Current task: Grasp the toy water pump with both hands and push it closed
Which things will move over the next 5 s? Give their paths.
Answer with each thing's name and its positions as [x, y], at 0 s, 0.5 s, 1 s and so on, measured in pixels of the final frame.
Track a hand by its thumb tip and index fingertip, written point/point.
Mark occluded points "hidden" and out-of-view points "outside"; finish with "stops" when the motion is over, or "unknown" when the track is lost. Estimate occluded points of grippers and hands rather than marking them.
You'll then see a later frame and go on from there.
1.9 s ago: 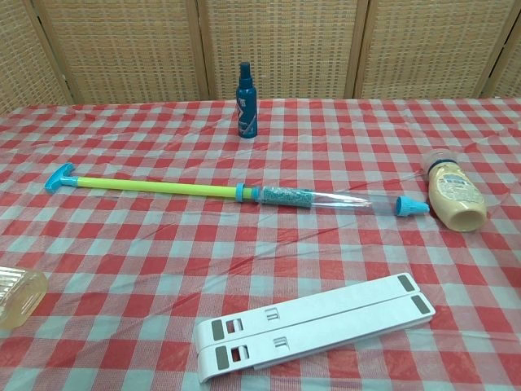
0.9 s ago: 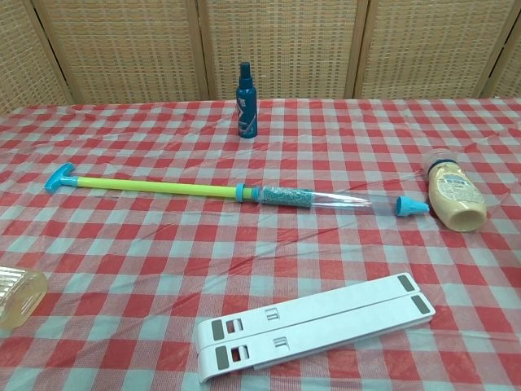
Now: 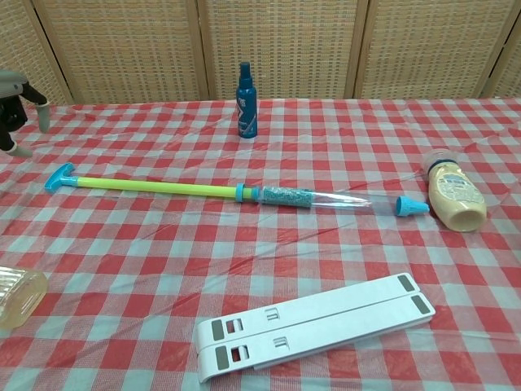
green and blue toy water pump: [239, 193] [239, 193] [239, 193] [239, 193] [239, 193] [241, 200] [240, 182] [241, 137] [249, 108] [249, 102] [247, 98]
left robot hand: [31, 154]/[44, 131] [56, 165]/[68, 148] [69, 178]/[79, 166] [74, 184]/[83, 174] [80, 190]/[87, 179] [81, 183]/[88, 173] [71, 154]/[75, 143] [61, 131]/[64, 117] [58, 113]/[61, 98] [52, 110]/[55, 95] [46, 110]/[50, 94]

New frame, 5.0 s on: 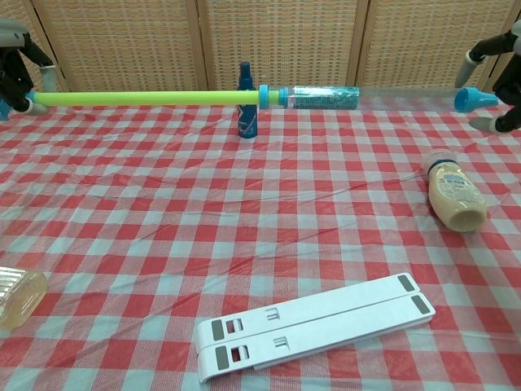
green and blue toy water pump: [247, 98] [247, 102] [249, 98] [250, 101] [249, 105] [243, 107] [239, 108] [240, 108] [239, 112] [234, 116] [233, 128]
left robot hand: [46, 110]/[50, 94] [45, 113]/[48, 97] [42, 111]/[44, 94] [39, 111]/[41, 95] [38, 114]/[41, 98] [34, 116]/[37, 99] [31, 118]/[33, 101] [31, 119]/[32, 101] [36, 121]/[39, 103] [51, 124]/[54, 107] [77, 147]/[79, 128]
right robot hand: [471, 123]/[457, 86] [472, 121]/[460, 85] [475, 121]/[470, 91] [478, 124]/[481, 99] [475, 129]/[480, 103] [469, 135]/[472, 108] [466, 141]/[466, 112] [461, 135]/[460, 108] [450, 137]/[449, 110] [435, 141]/[433, 113] [415, 139]/[411, 112]

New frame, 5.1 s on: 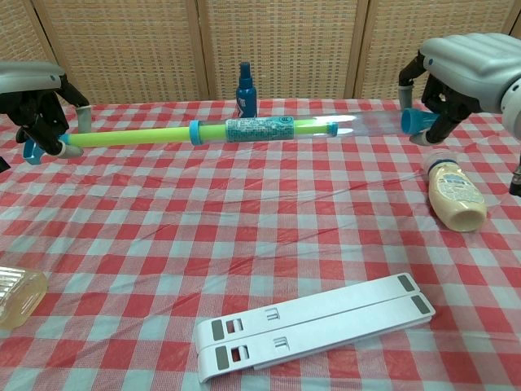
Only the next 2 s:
green and blue toy water pump: [233, 130] [236, 128] [232, 125] [224, 143] [221, 215]
left robot hand: [82, 152]/[85, 134] [103, 145]/[105, 127] [113, 138]/[115, 120] [107, 134]/[113, 113] [94, 134]/[116, 103]
right robot hand: [410, 138]/[406, 112] [397, 143]/[393, 115] [377, 142]/[372, 114] [370, 151]/[361, 114] [389, 163]/[362, 91]

